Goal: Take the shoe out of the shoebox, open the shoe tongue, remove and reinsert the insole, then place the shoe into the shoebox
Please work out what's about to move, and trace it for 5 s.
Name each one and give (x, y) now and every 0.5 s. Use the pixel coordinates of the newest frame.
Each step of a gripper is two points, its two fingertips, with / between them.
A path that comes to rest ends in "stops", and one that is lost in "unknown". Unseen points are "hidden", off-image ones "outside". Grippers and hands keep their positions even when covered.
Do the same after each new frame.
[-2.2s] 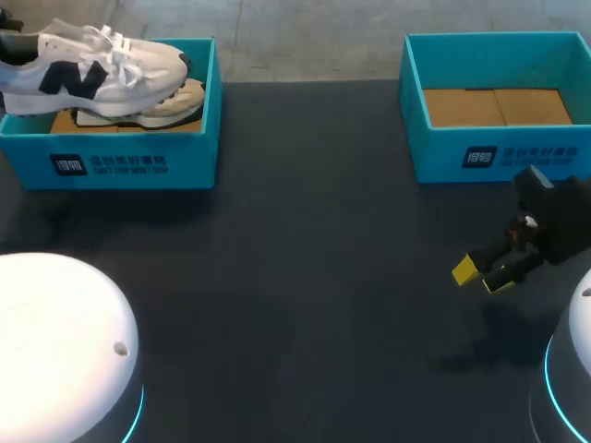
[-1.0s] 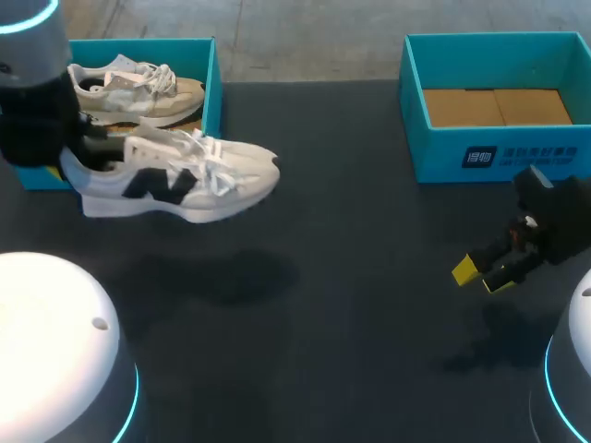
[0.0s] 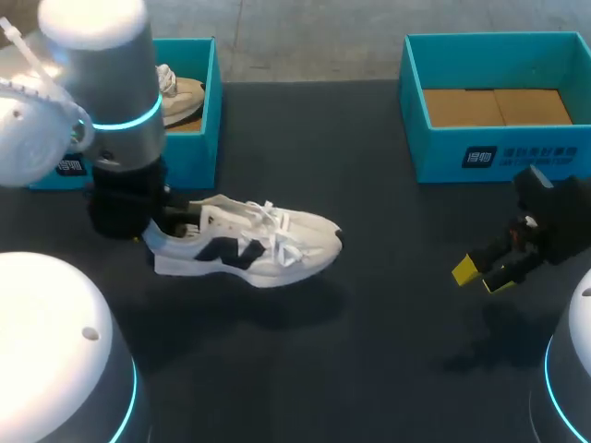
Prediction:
white sneaker with black logo: (243, 241) (260, 264) (272, 269) (295, 280) (310, 288) (323, 293) (329, 295) stops
robot's left gripper: (152, 236)/(142, 235) (171, 251)/(160, 248) (181, 261)/(170, 259) (206, 278)/(195, 277) (227, 289)/(217, 288) (241, 293)/(231, 292) (246, 294)/(236, 293) (246, 296)/(234, 294) (269, 295)/(222, 289) (265, 277)/(213, 275) (240, 259)/(187, 269)

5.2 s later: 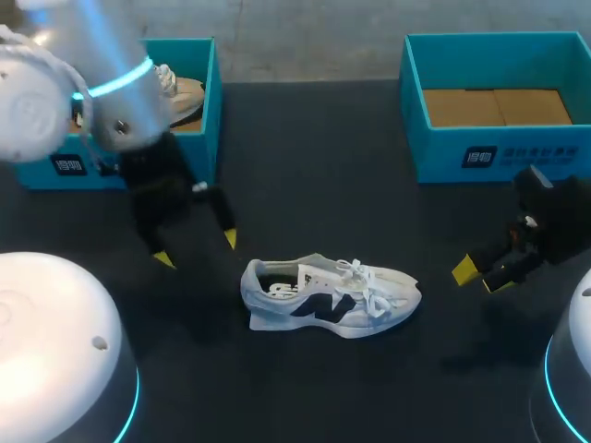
robot's left gripper: (228, 243)/(175, 261) (204, 224)/(154, 251) (204, 220)/(155, 250) (174, 212)/(138, 254) (159, 235)/(141, 280) (139, 249)/(135, 287) (136, 250)/(123, 290) (138, 255)/(125, 296) (144, 261)/(131, 304) (159, 268)/(146, 311) (178, 270)/(167, 313)

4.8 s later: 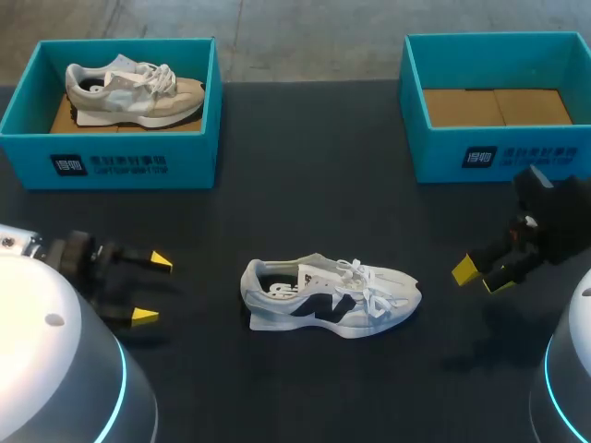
robot's left gripper: (171, 270)/(159, 313) (189, 269)/(181, 312) (208, 264)/(201, 305) (221, 263)/(214, 303) (232, 266)/(226, 307) (241, 269)/(237, 310) (246, 273)/(242, 313) (253, 276)/(250, 317) (255, 277)/(253, 318) (261, 277)/(260, 317) (264, 275)/(264, 315)

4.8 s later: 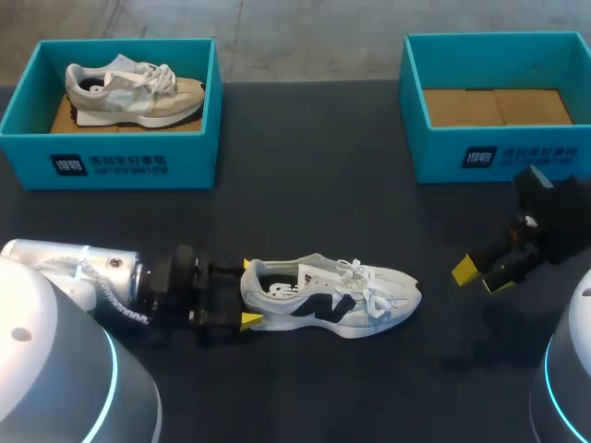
robot's left gripper: (262, 275)/(262, 315) (267, 276)/(267, 316) (272, 276)/(272, 315) (278, 277)/(277, 316) (283, 279)/(281, 318) stops
robot's right gripper: (458, 281)/(485, 287) (458, 281)/(485, 287) (458, 281)/(485, 287) (458, 281)/(485, 287) (458, 281)/(485, 287) (458, 281)/(485, 287) (458, 281)/(485, 287) (458, 281)/(485, 287) (458, 281)/(485, 287) (457, 281)/(485, 286) (405, 263)/(444, 265)

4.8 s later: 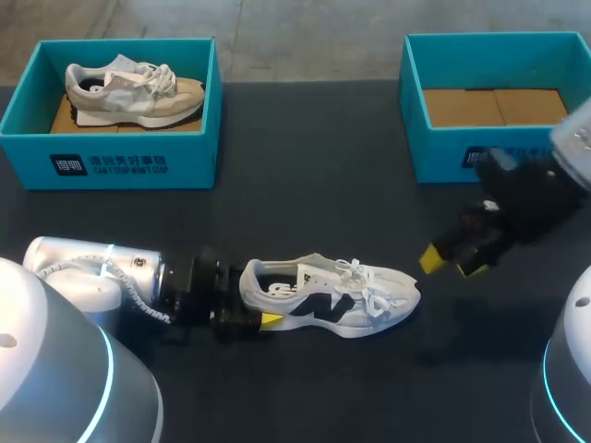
robot's right gripper: (427, 270)/(460, 272) (379, 259)/(423, 260) (362, 254)/(413, 255) (346, 260)/(399, 257) (303, 253)/(358, 248) (285, 262)/(341, 255) (273, 262)/(328, 254) (273, 270)/(326, 262) (284, 276)/(336, 265) (287, 279)/(338, 267) (290, 282)/(339, 271)

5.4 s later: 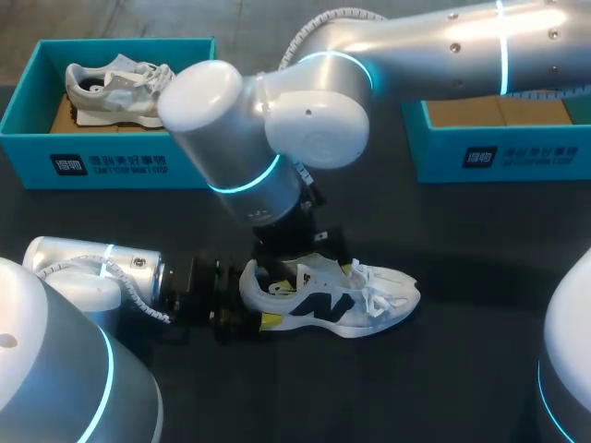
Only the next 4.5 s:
robot's right gripper: (296, 285)/(344, 273) (305, 287)/(353, 275) (315, 282)/(364, 271) (325, 275)/(375, 266) (332, 267)/(383, 260) (315, 271)/(363, 264) (315, 277)/(349, 271) (330, 273)/(348, 270) (337, 271)/(348, 269) (338, 269)/(340, 269)

